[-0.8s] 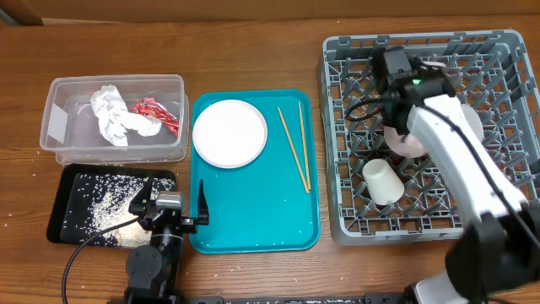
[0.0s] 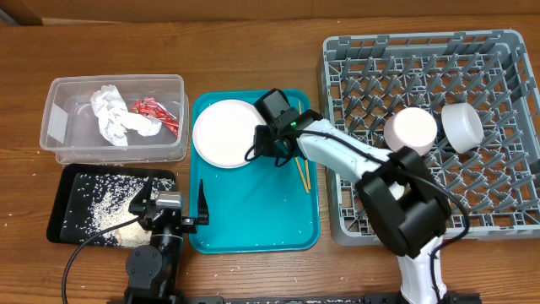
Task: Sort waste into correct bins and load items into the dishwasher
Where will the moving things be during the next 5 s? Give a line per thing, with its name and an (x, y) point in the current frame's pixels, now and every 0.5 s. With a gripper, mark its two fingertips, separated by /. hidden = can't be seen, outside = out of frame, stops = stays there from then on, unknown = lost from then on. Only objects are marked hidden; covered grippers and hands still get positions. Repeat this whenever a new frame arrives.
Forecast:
pale pink plate: (229, 133) (311, 90) (376, 59) (376, 75) (375, 82) stops
wooden chopstick: (293, 150) (293, 150) (293, 150) (293, 150) (293, 150) (291, 151) (297, 144) (345, 113) (338, 124) (334, 131) (334, 131)
wooden chopstick: (305, 145) (305, 145) (305, 145) (305, 145) (305, 145) (305, 145) (305, 145) (305, 145) (305, 145) (301, 147) (295, 123)
robot's right gripper: (258, 146)/(272, 147) (288, 126)/(288, 126) (425, 73)/(426, 73) (399, 88)/(408, 89) (273, 137)/(294, 133) (291, 153)/(301, 153) (292, 125)/(292, 125) (335, 110)/(352, 109) (274, 138)/(294, 134) (302, 146)/(305, 145) (300, 111)/(300, 111)

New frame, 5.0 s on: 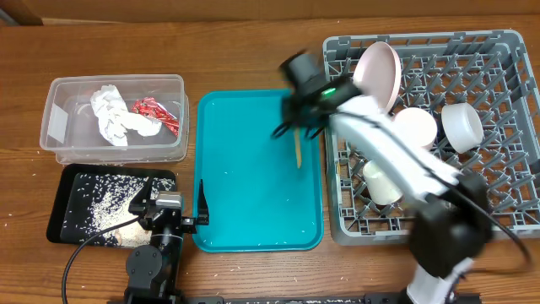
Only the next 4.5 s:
wooden chopstick: (295, 123) (338, 135) (347, 137) stops
robot's right gripper: (300, 111)/(300, 111) (337, 108)/(357, 107) (320, 100)/(362, 93) (348, 122)/(401, 112) (388, 124)/(444, 112) (397, 174)/(444, 170) (386, 172)/(429, 165) (382, 174)/(424, 168) stops

